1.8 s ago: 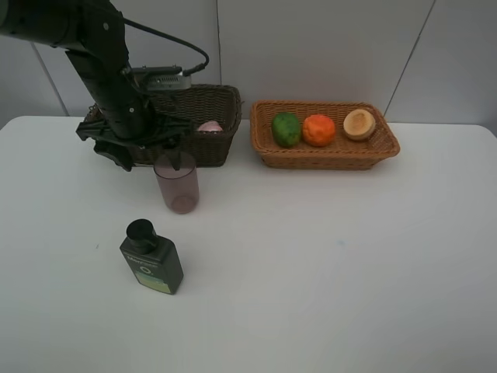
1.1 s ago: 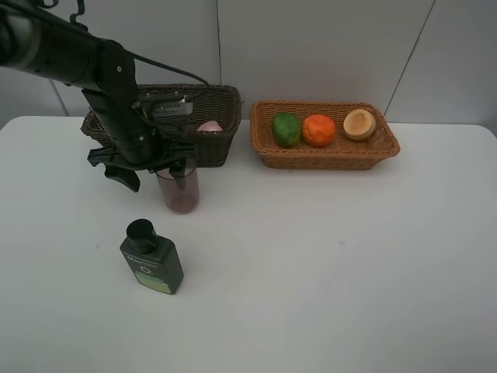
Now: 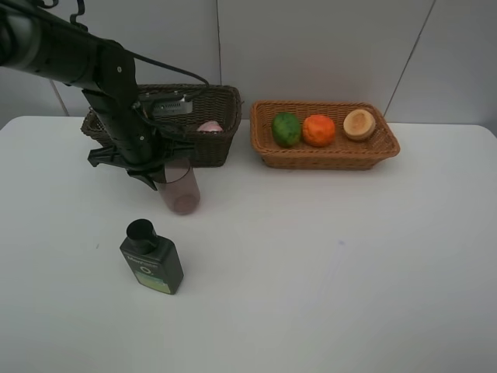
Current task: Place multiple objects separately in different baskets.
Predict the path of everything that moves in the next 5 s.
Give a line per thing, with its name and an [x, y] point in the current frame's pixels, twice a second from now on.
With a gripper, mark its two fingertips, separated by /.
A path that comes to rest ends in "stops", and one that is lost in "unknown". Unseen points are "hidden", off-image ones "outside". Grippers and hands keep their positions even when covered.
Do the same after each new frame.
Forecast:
translucent pink cup: [178, 185] [173, 152] [153, 91] [140, 77] [139, 95] [138, 114] [137, 118] [137, 118] [137, 118] hidden hidden
black robot gripper: [155, 190]/[162, 187] [149, 155]/[156, 153] [128, 96]/[135, 93] [115, 84]/[125, 81] [114, 102]/[130, 100] [113, 121]/[136, 120] [109, 96]/[144, 105] [114, 86]/[154, 107] [143, 139]/[153, 173] [152, 169]/[125, 222] [161, 187]/[117, 239]

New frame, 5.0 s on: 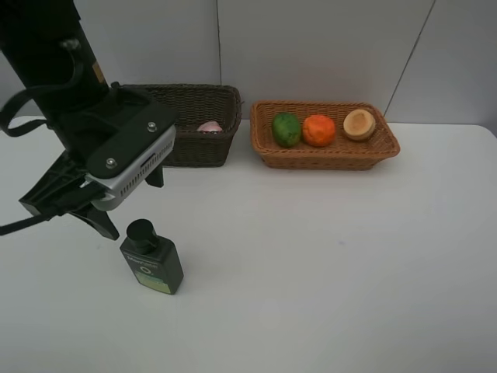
dark green pump bottle: [151, 259] [151, 259] [151, 259] [151, 259] [154, 257] [156, 255] [158, 253] [159, 251] [171, 220] [168, 130] [160, 93]
black robot gripper: [160, 186]/[116, 239] [170, 194]/[122, 245] [173, 208]/[126, 254] [174, 222]/[130, 265] [168, 232]/[140, 259] [162, 238]/[145, 254] [161, 237]/[147, 252] [162, 235]/[148, 250] [167, 204]/[165, 225] [158, 113]/[170, 123] [149, 79]/[166, 84]

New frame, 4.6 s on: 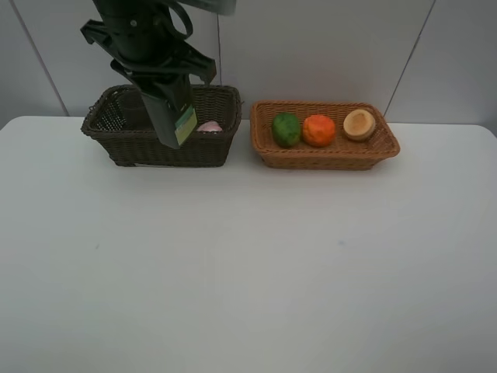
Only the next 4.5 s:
dark green pump bottle: [167, 109] [158, 89] [162, 111] [163, 114] stops
black robot gripper: [155, 92]/[169, 99] [148, 76]/[166, 81] [152, 103]/[170, 108] [147, 94]/[177, 101] [141, 82]/[184, 92] [65, 68]/[108, 82] [0, 70]/[32, 84] outside outside outside

